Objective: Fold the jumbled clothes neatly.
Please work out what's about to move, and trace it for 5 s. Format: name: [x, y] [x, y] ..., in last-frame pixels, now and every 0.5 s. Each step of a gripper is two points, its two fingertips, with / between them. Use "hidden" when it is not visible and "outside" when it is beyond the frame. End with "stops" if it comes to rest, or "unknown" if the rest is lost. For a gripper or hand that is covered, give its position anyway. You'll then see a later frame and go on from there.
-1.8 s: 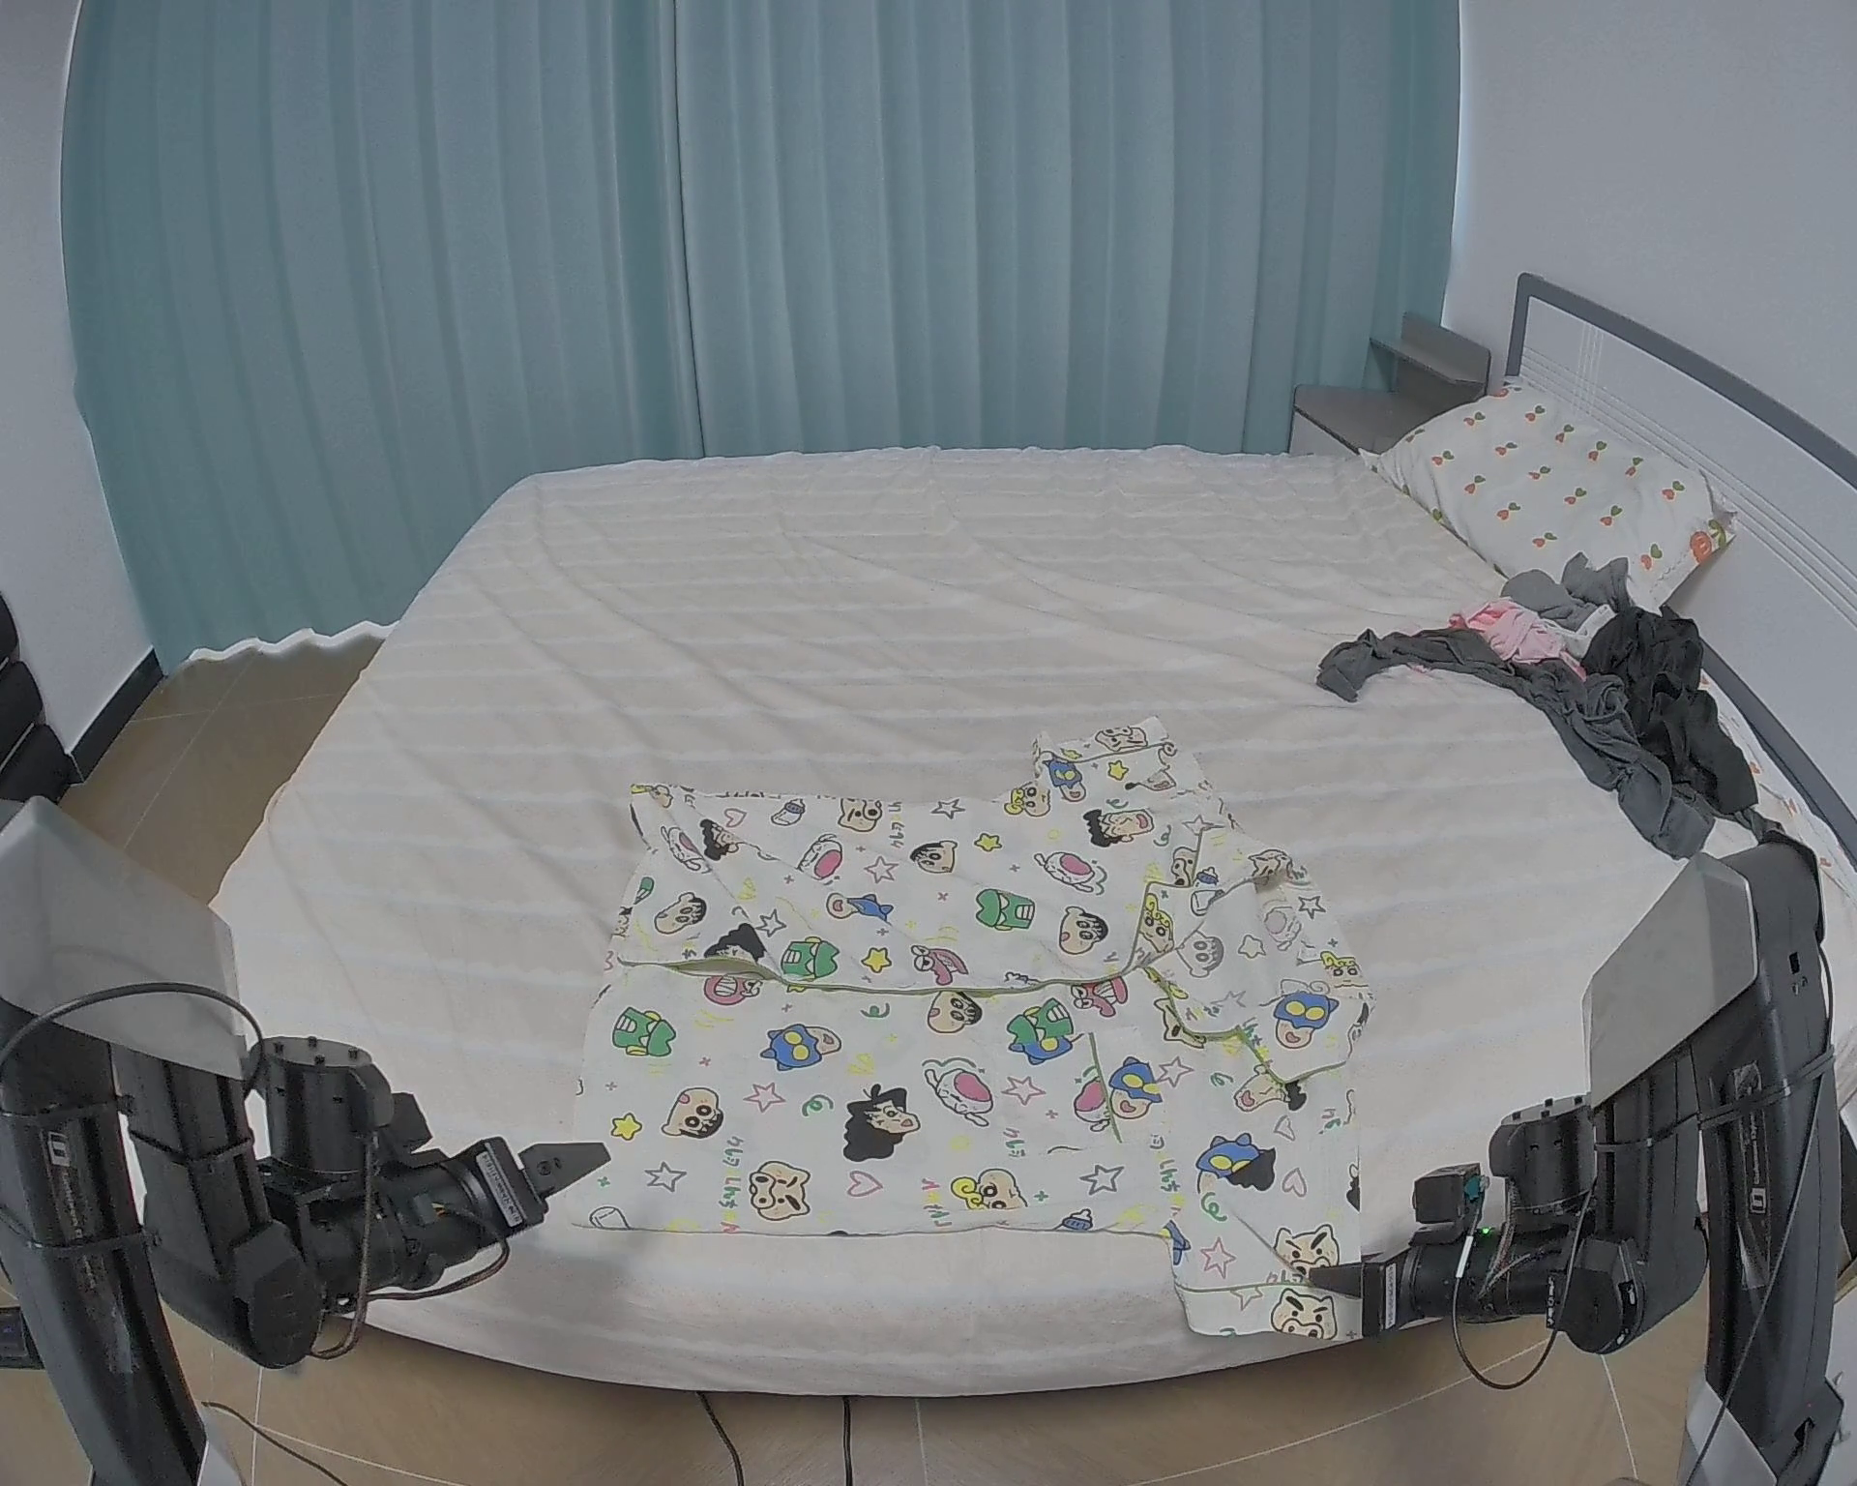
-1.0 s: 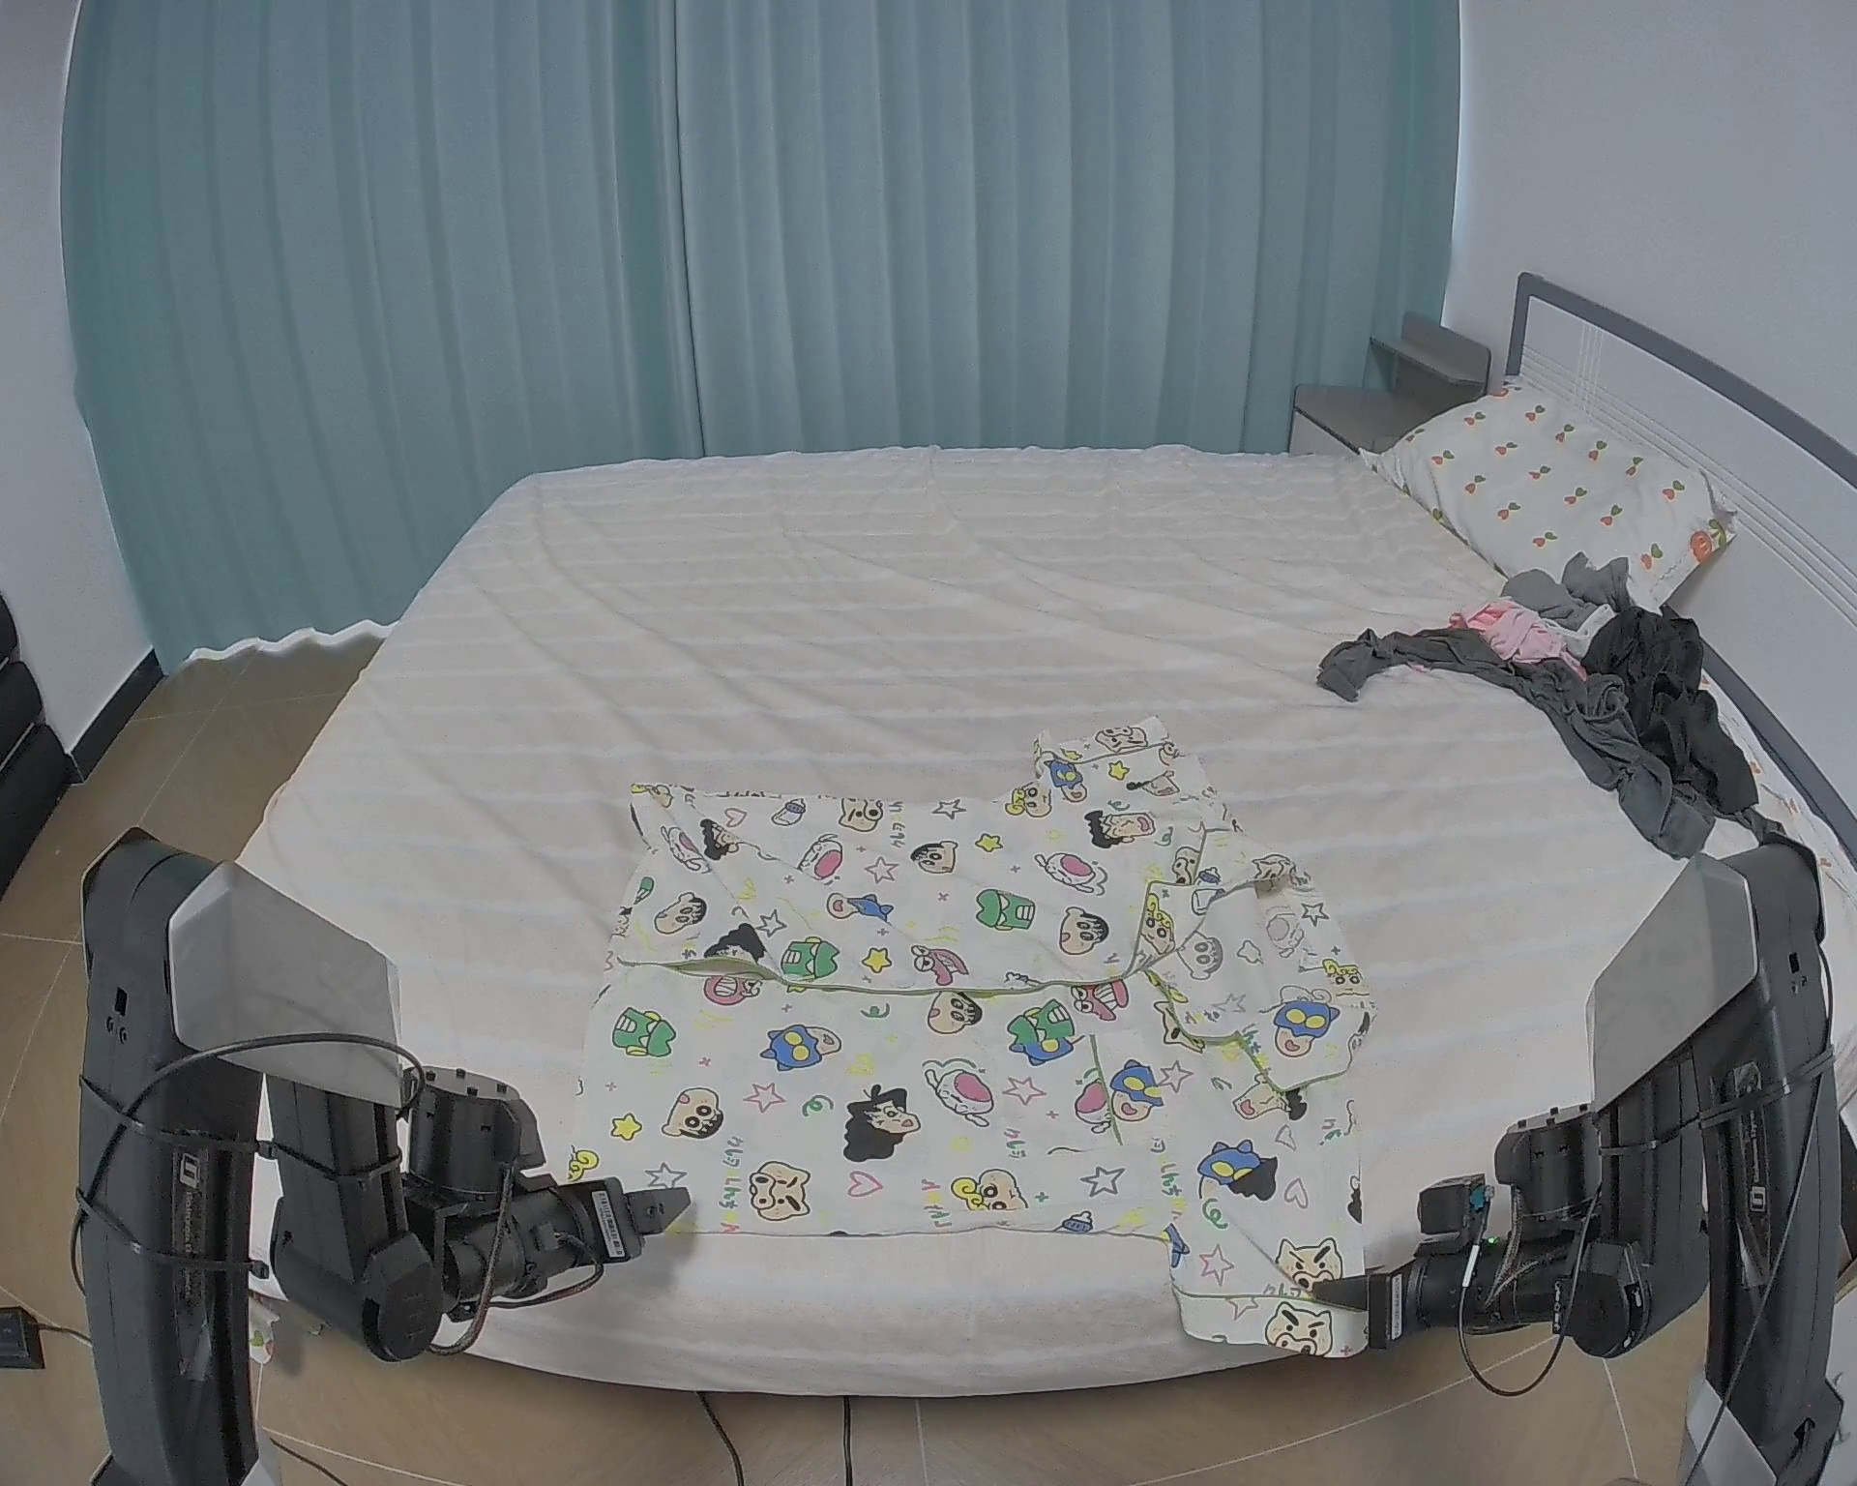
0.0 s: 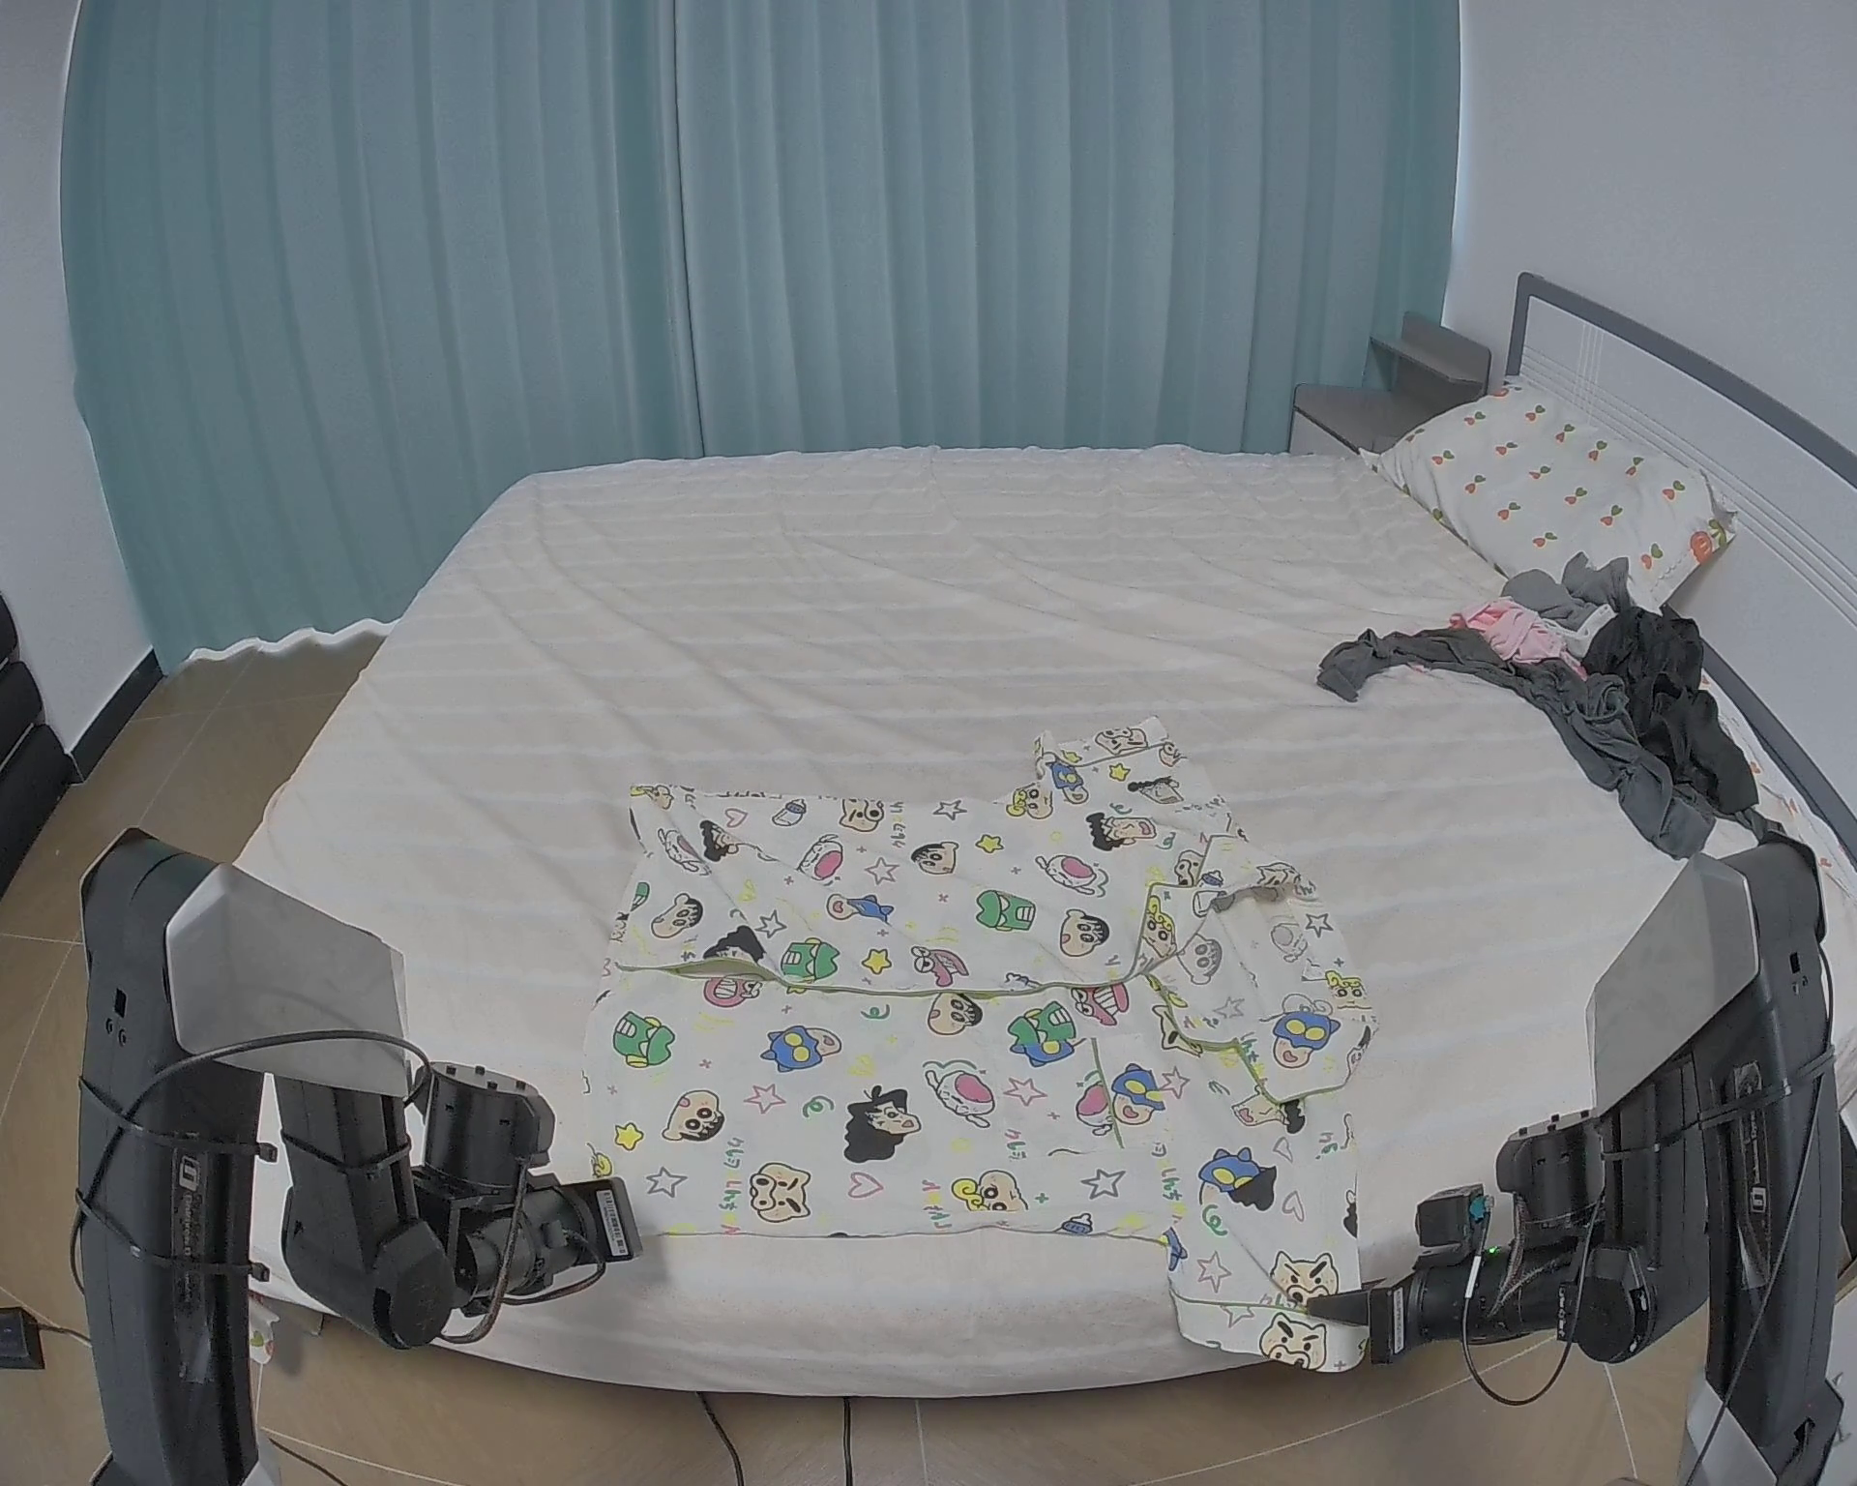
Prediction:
white cartoon-print pajama shirt: [984, 1036] [981, 1042] [975, 1051] [978, 1031] [980, 1010] [979, 981] [976, 958] stops
robot's left gripper: [603, 1208]/[608, 1208] [562, 1198]/[568, 1197] [534, 1211]/[539, 1211] [535, 1160]/[541, 1159] [549, 1105]/[553, 1103] [566, 1026]/[571, 1023] [580, 996]/[585, 993] [600, 972]/[605, 969] [564, 997]/[641, 927] [531, 994]/[604, 908] [501, 1044]/[569, 950]
robot's right gripper: [1313, 1309]/[1316, 1307] [1325, 1322]/[1328, 1320] [1319, 1330]/[1321, 1328] [1329, 1278]/[1332, 1276] [1327, 1163]/[1330, 1162] [1317, 1058]/[1320, 1058] [1304, 984]/[1307, 985] [1290, 945]/[1293, 946] [1280, 952]/[1283, 953] [1274, 943]/[1283, 946] [1267, 968]/[1342, 995]

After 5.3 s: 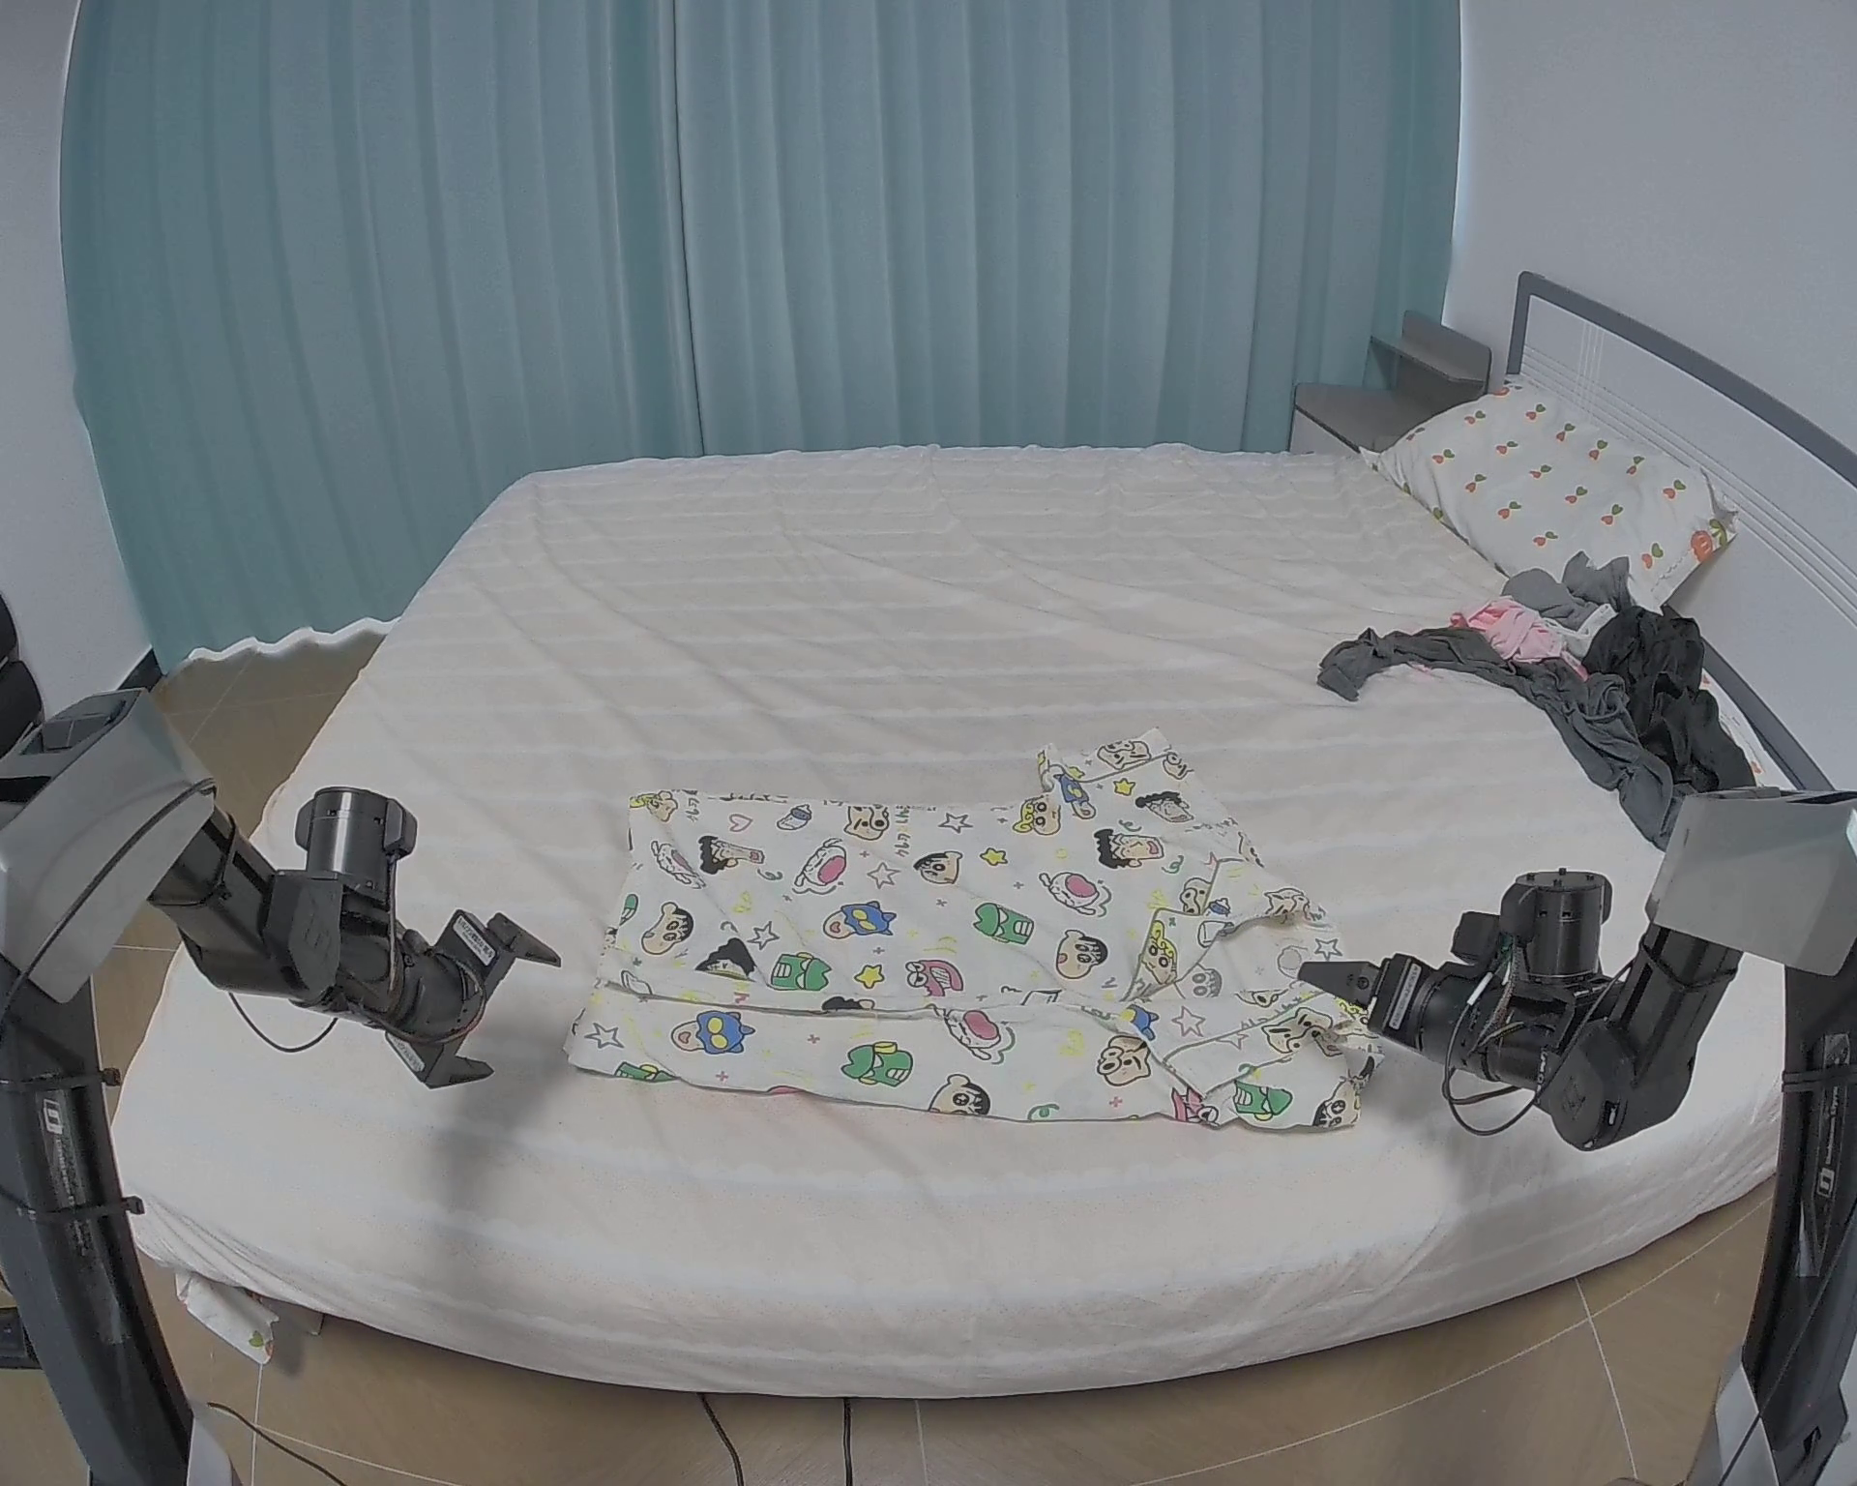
robot's left gripper: [490, 1076]/[554, 974] [548, 1060]/[596, 944] [562, 1089]/[610, 973] stops
robot's right gripper: [1307, 969]/[1382, 1012] [1229, 979]/[1300, 1060] [1229, 993]/[1297, 1071] [1238, 996]/[1277, 1041] [1251, 1042]/[1254, 1046] [1239, 1061]/[1242, 1064] [1219, 1077]/[1223, 1081] [1173, 1062]/[1261, 1133] [1189, 997]/[1269, 1070] [1227, 988]/[1299, 1060] [1256, 960]/[1317, 1041]

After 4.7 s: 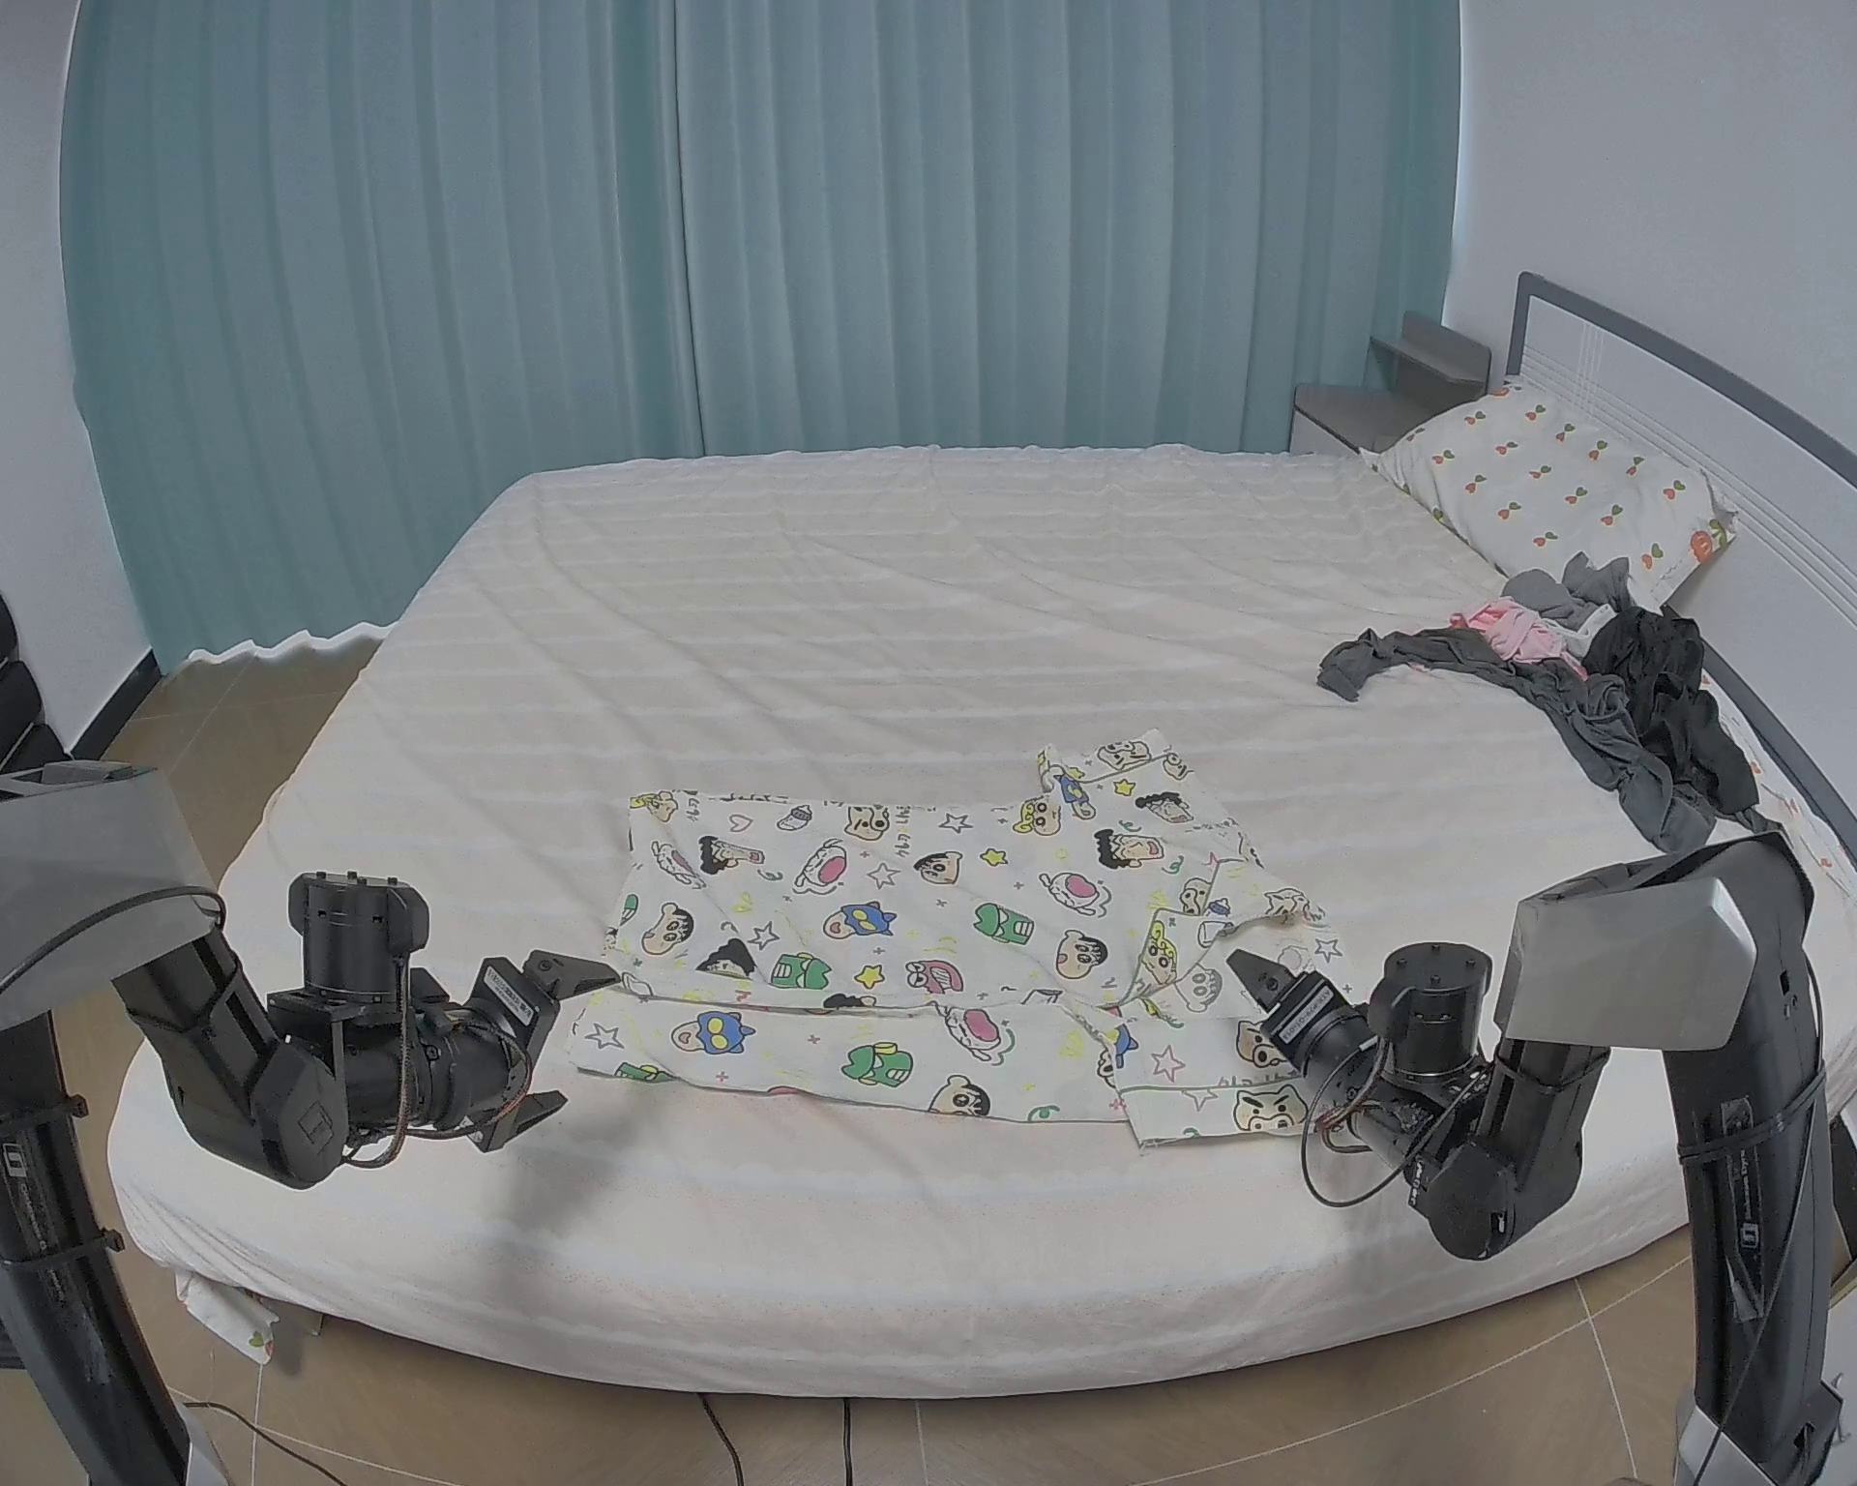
white cartoon-print pajama shirt: [975, 955] [973, 991] [972, 1027] [972, 1035] stops
robot's left gripper: [562, 1097]/[613, 983] [563, 1098]/[614, 984] [564, 1108]/[620, 998] [593, 1124]/[681, 1043] [622, 1121]/[728, 1063] [626, 1037]/[718, 965] [579, 1024]/[669, 961] [564, 1077]/[658, 1072] [562, 1097]/[655, 1097] [598, 1108]/[603, 1108] [578, 1140]/[582, 1140]
robot's right gripper: [1242, 955]/[1308, 1030] [1251, 959]/[1313, 1040] [1241, 961]/[1308, 1038] [1234, 970]/[1303, 1045] [1239, 973]/[1308, 1049] [1240, 977]/[1310, 1053] [1240, 984]/[1310, 1059] [1237, 996]/[1309, 1069] stops

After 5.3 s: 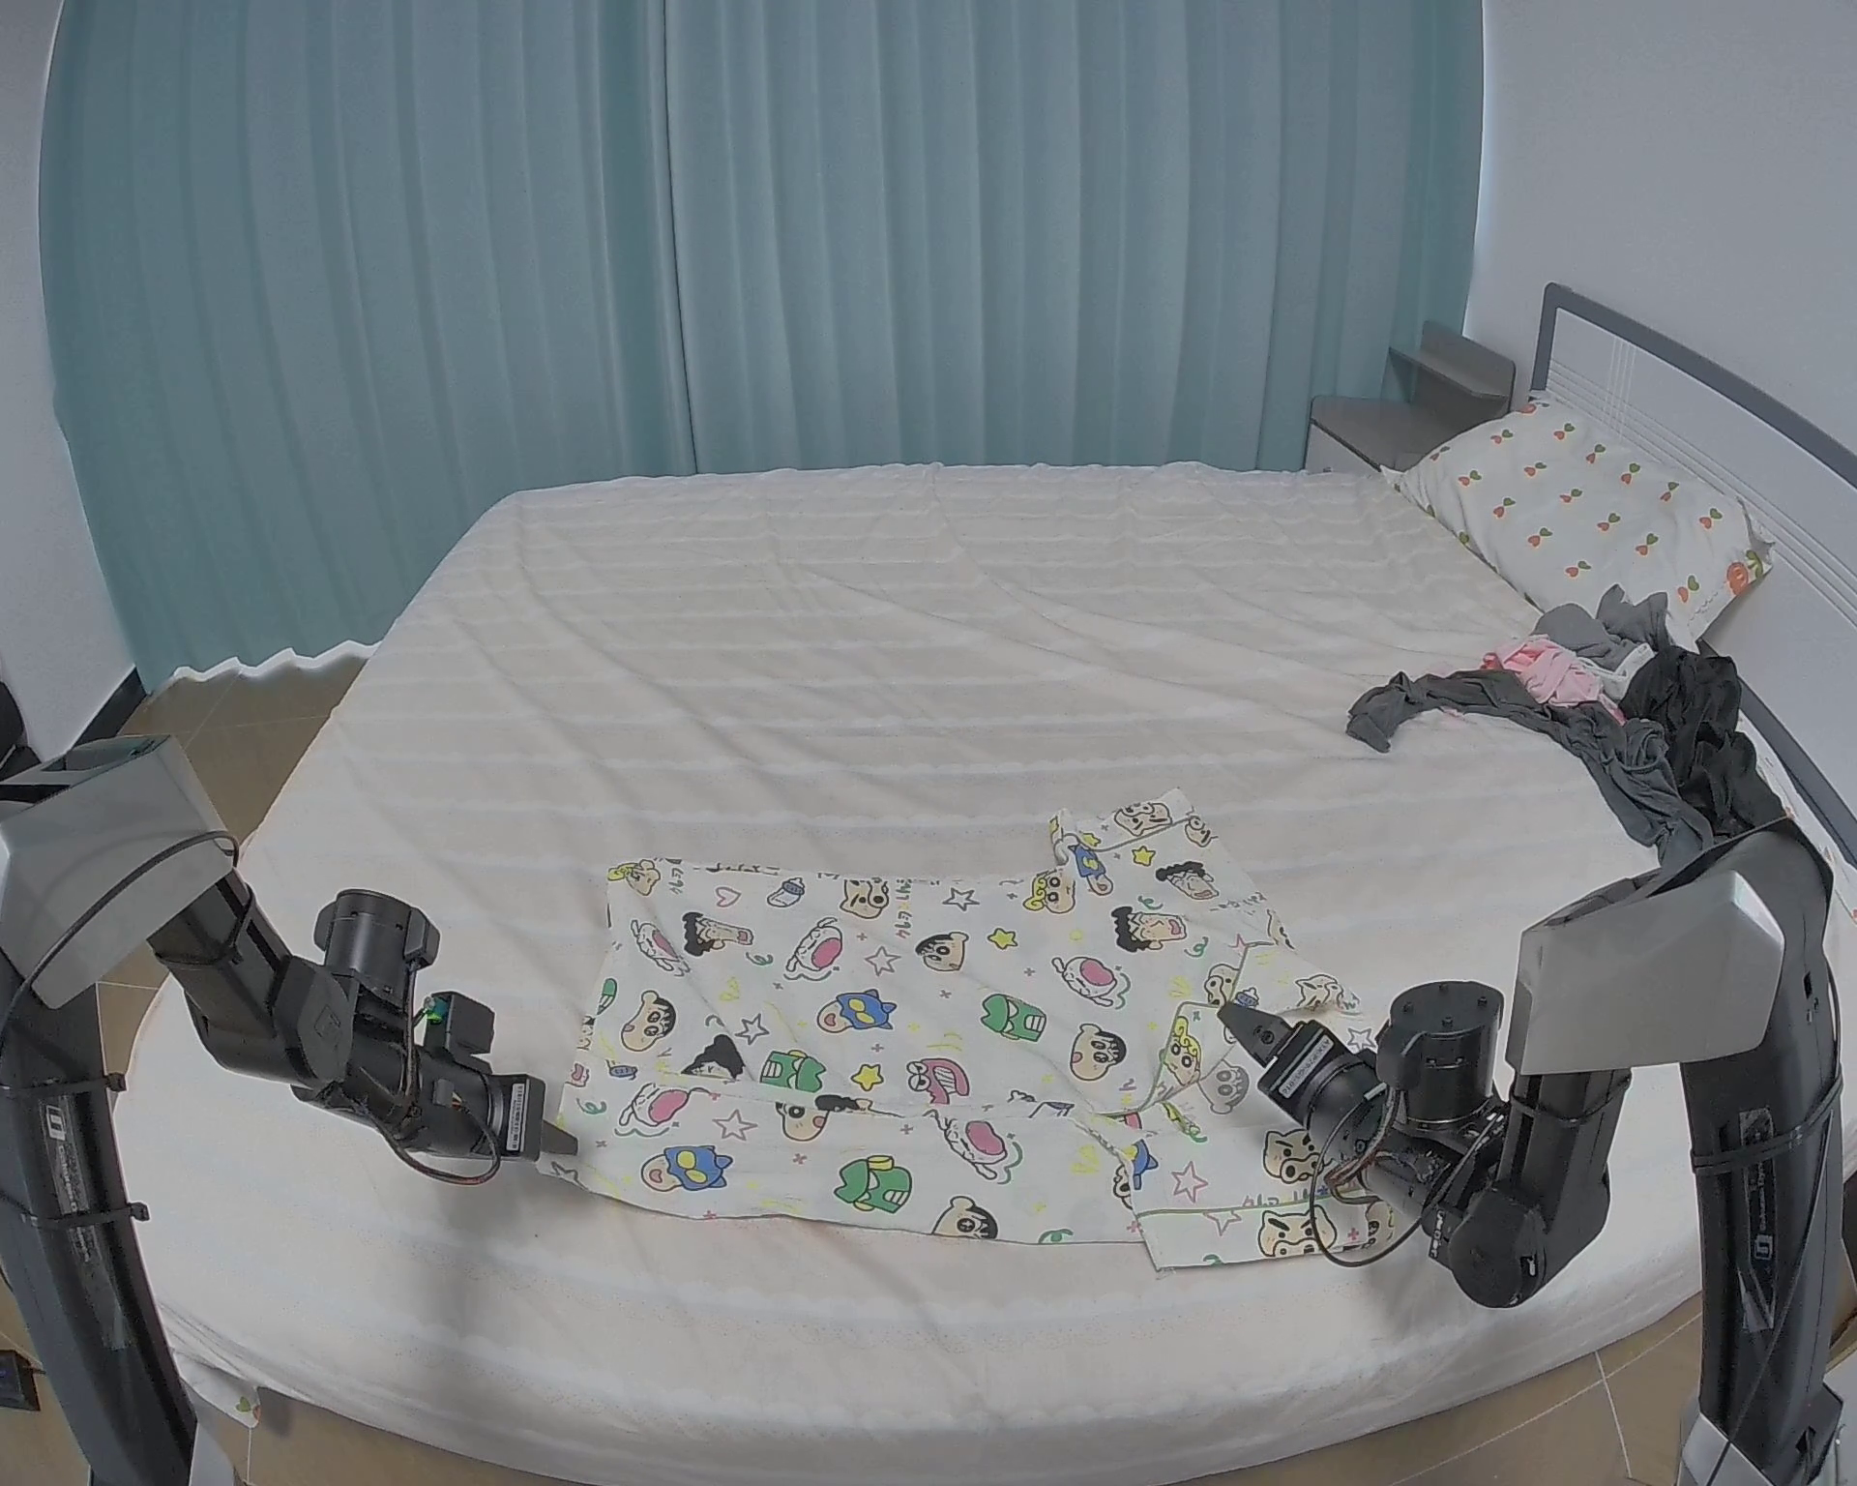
robot's left gripper: [570, 1150]/[574, 1150] [566, 1154]/[571, 1154] [503, 1168]/[592, 1151] [484, 1178]/[552, 1136] [486, 1188]/[554, 1152] stops
robot's right gripper: [1230, 1011]/[1305, 1080] [1234, 1011]/[1314, 1074] [1267, 1040]/[1361, 1053] [1311, 1122]/[1392, 1110] [1280, 1144]/[1350, 1120] [1302, 1138]/[1306, 1137] [1311, 1091]/[1314, 1090] [1308, 1051]/[1311, 1050] [1280, 1068]/[1359, 1049] [1240, 1079]/[1328, 1073] [1285, 1097]/[1371, 1091]

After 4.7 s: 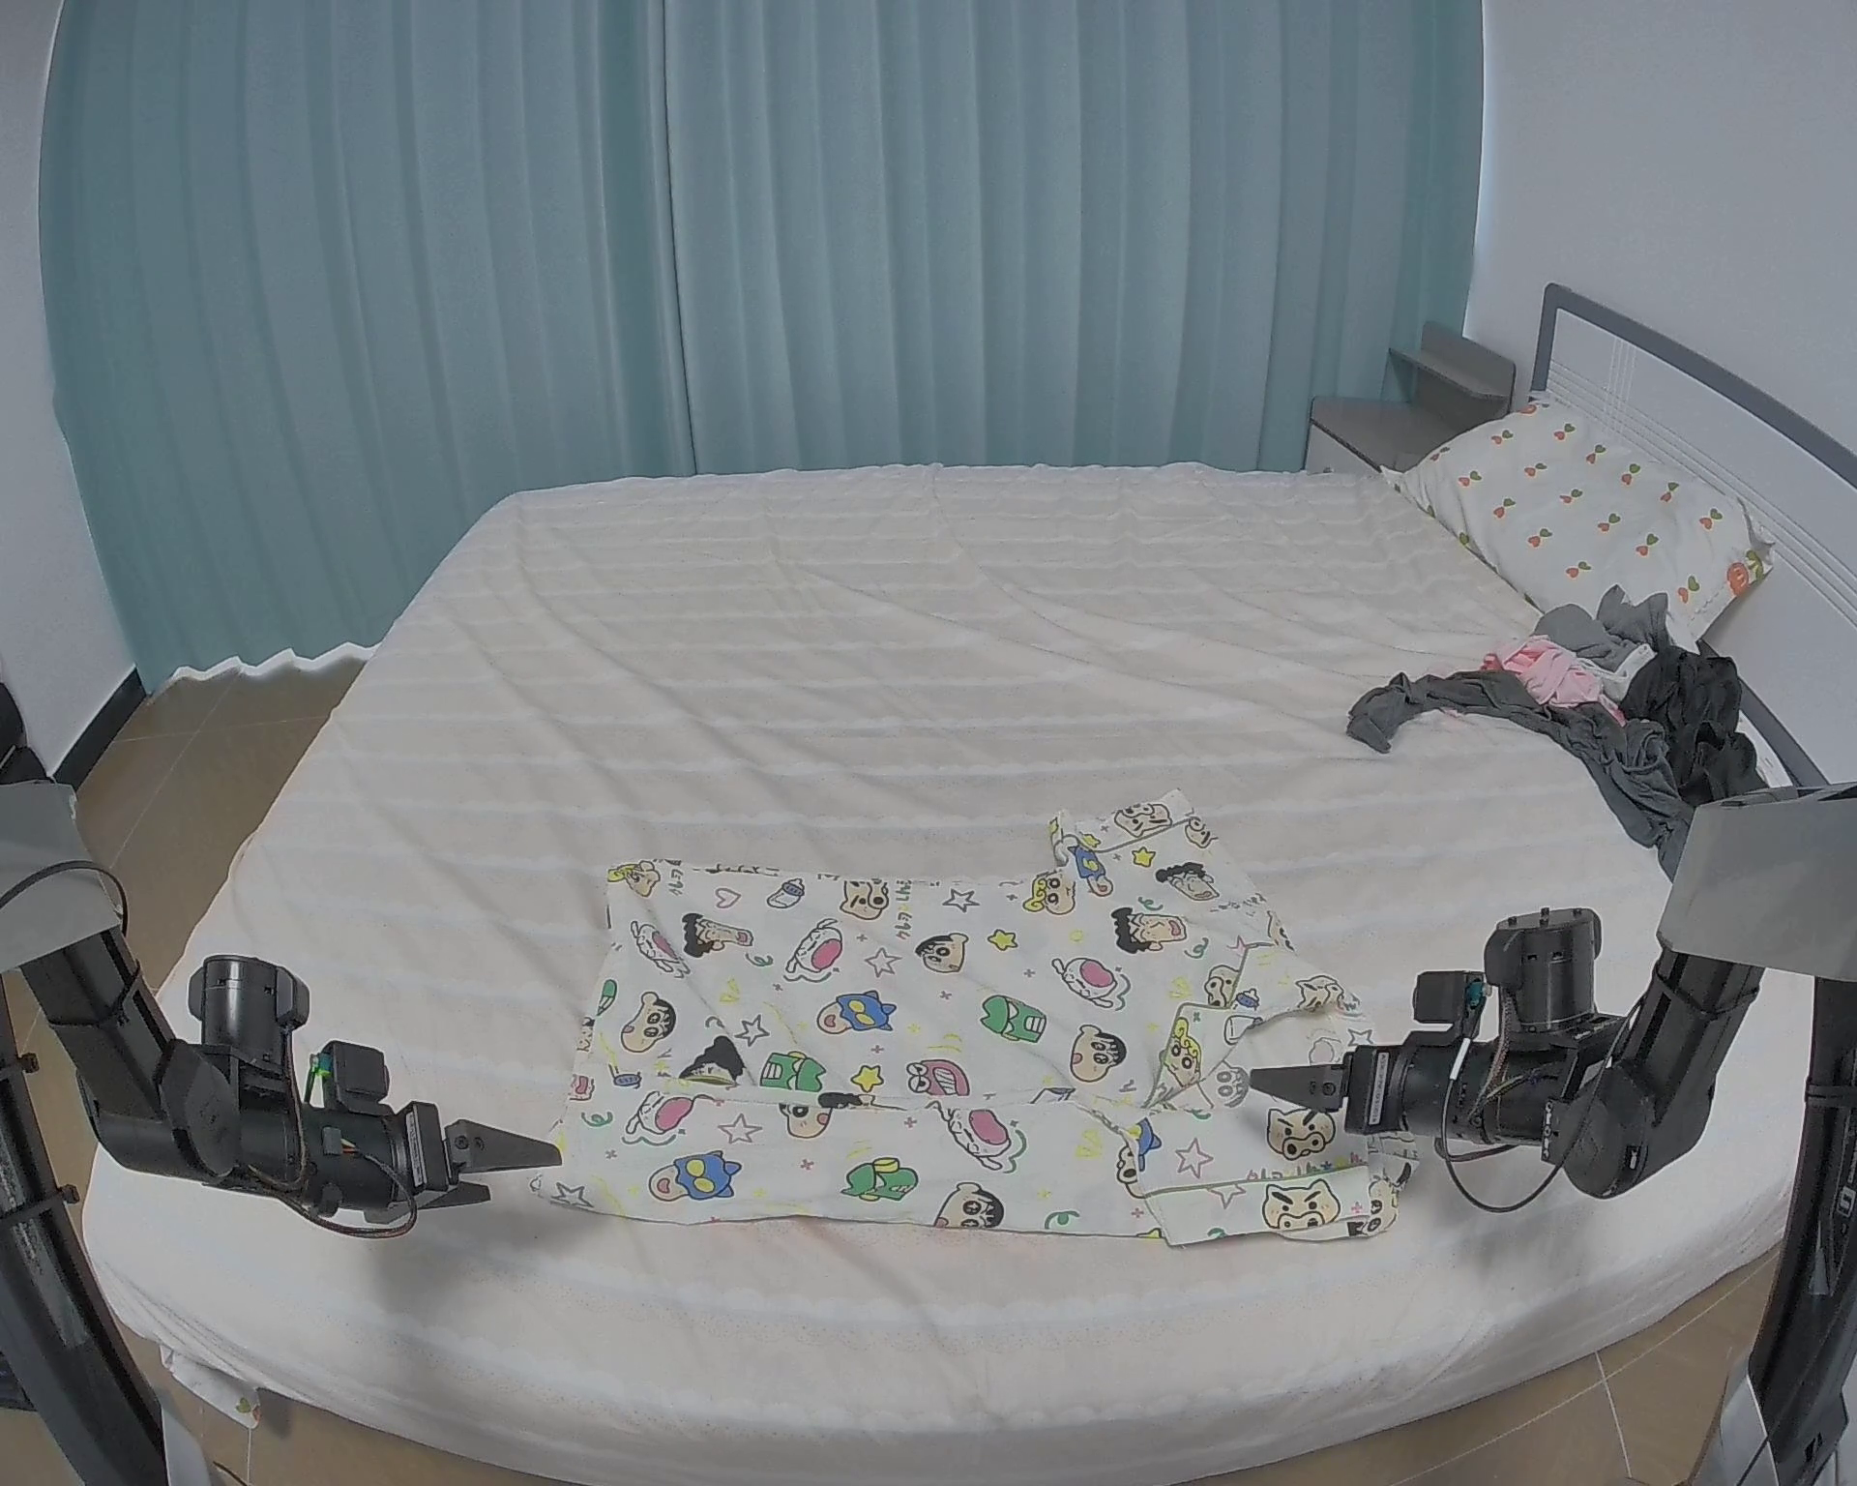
white cartoon-print pajama shirt: [969, 1048] [969, 1048] [969, 1045] [969, 1036] [969, 1041] [970, 1048] [972, 1080] [974, 1111] [976, 1137] stops
robot's left gripper: [487, 1194]/[555, 1159] [487, 1195]/[555, 1160] [487, 1195]/[555, 1160] [487, 1195]/[555, 1161] [487, 1195]/[555, 1160] [487, 1194]/[555, 1160] [486, 1193]/[553, 1151] [486, 1189]/[551, 1143] [483, 1162]/[548, 1125] [488, 1029]/[569, 982] [550, 997]/[643, 968]
robot's right gripper: [1265, 1073]/[1352, 1070] [1272, 1111]/[1351, 1104] [1300, 1080]/[1304, 1079] [1306, 1021]/[1310, 1021] [1293, 1071]/[1305, 1070] [1262, 1073]/[1354, 1065] [1278, 971]/[1368, 1008] [1262, 1021]/[1340, 1076] [1244, 1041]/[1328, 1093] [1236, 1046]/[1321, 1096] [1227, 1053]/[1313, 1101]

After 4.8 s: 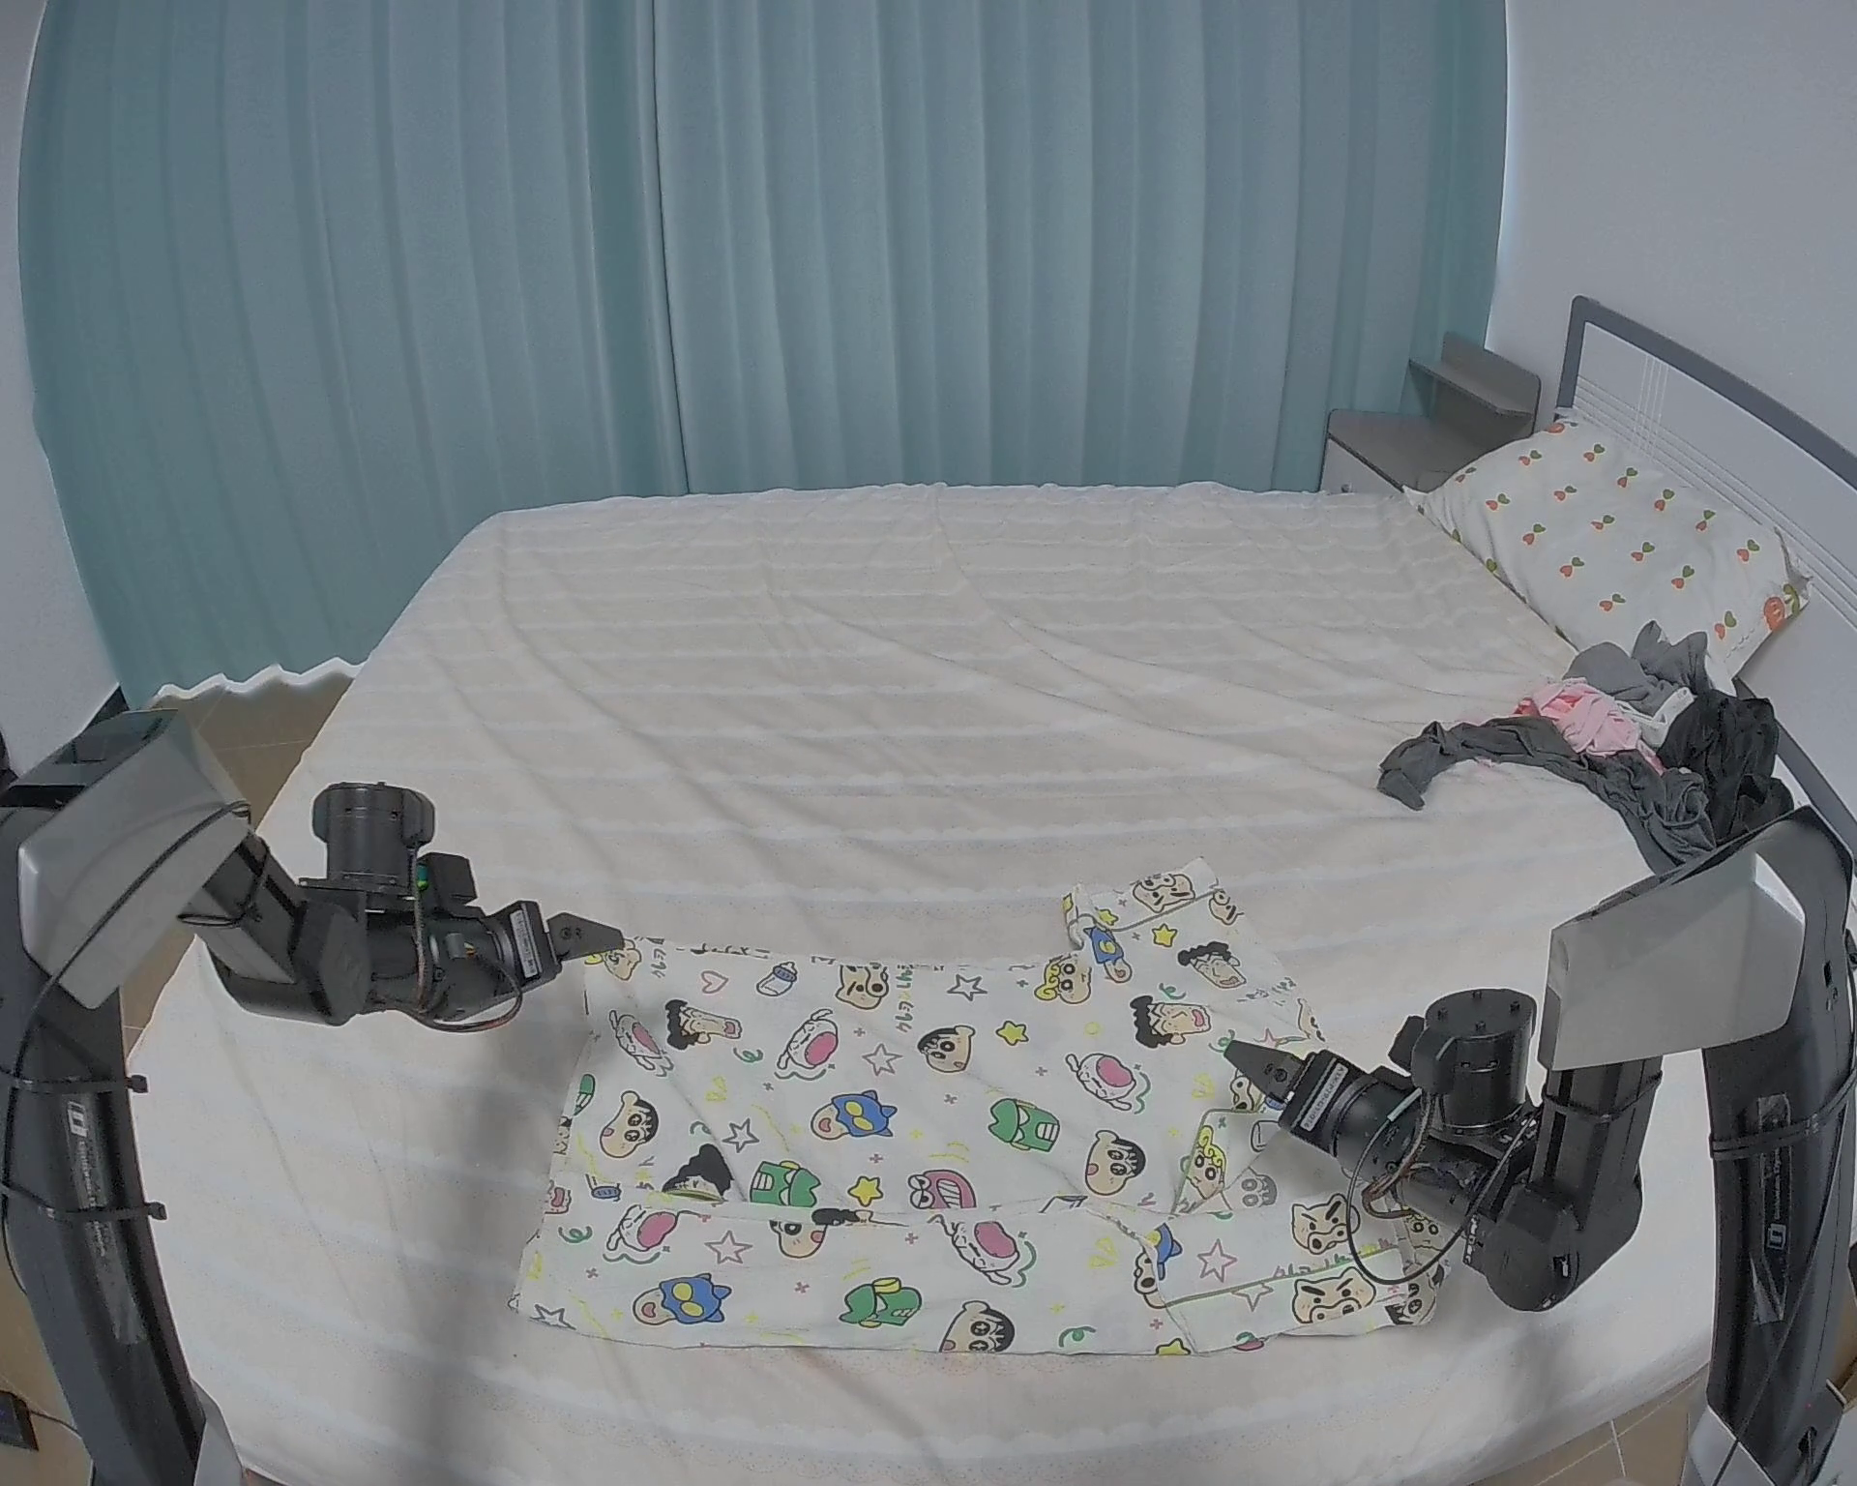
robot's left gripper: [532, 985]/[623, 949] [574, 1007]/[666, 979] [628, 988]/[632, 987] [624, 969]/[628, 968] [617, 972]/[621, 970] [617, 969]/[621, 968] [611, 945]/[615, 943] [602, 940]/[607, 939] [611, 950]/[616, 949] [597, 946]/[602, 944] [586, 990]/[591, 988]
robot's right gripper: [1233, 1049]/[1319, 1098] [1223, 1052]/[1310, 1100] [1235, 1002]/[1327, 1045] [1241, 909]/[1331, 951] [1197, 930]/[1284, 965] [1215, 949]/[1222, 952] [1236, 908]/[1239, 911] [1237, 908]/[1241, 910] [1242, 905]/[1245, 908] [1260, 906]/[1263, 908] [1270, 953]/[1273, 955]

